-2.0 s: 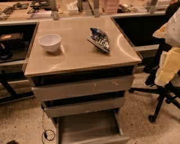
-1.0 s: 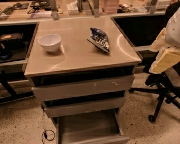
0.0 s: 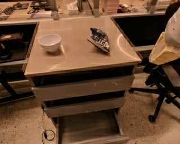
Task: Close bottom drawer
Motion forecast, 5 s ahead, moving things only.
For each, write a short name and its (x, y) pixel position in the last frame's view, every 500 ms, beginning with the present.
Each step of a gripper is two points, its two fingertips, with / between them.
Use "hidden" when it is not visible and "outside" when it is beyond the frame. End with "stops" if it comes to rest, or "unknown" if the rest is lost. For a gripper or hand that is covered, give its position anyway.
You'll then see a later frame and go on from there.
robot gripper with yellow fingers: (150, 59)/(150, 62) (147, 79)/(148, 82) (145, 99)/(146, 102) (143, 114)/(144, 117) (141, 118)/(142, 121) (132, 133)/(134, 136) (128, 139)/(129, 142) (126, 142)/(127, 143) (124, 143)/(125, 143) (122, 143)/(123, 143) (121, 143)/(123, 143)

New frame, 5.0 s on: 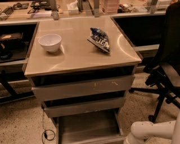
gray wooden drawer: (89, 130) (89, 130) (89, 130) (89, 130) (89, 130) (89, 130) (89, 130) (89, 128) (87, 122) (86, 121) (86, 120)
robot gripper with yellow fingers: (121, 143)/(123, 143) (120, 143)/(122, 143) (117, 143)/(119, 143) (114, 143)/(116, 143) (112, 143)/(113, 143) (111, 143)/(113, 143) (111, 143)/(112, 143) (111, 142)/(111, 143) (111, 138)/(110, 143) (111, 139)/(110, 143) (111, 142)/(111, 143)

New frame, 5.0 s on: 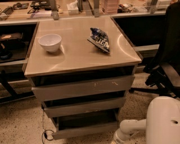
gray wooden drawer: (86, 120) (86, 120) (86, 120) (86, 120) (86, 120) (86, 120) (86, 120) (86, 119) (85, 114) stops
robot gripper with yellow fingers: (111, 142)/(111, 143) (110, 141)/(111, 142) (109, 139)/(111, 141) (109, 136)/(110, 138) (107, 133)/(109, 135) (107, 131)/(108, 133) (107, 131)/(108, 133) (108, 128)/(107, 135) (111, 120)/(105, 141) (110, 121)/(105, 140) (109, 126)/(106, 136)

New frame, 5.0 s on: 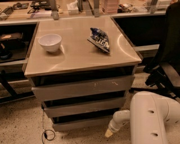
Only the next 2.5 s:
robot gripper with yellow fingers: (109, 126)/(106, 136) (107, 129)/(107, 133) (105, 127)/(107, 129) (105, 126)/(106, 128) (105, 124)/(105, 128) (107, 123)/(105, 130)

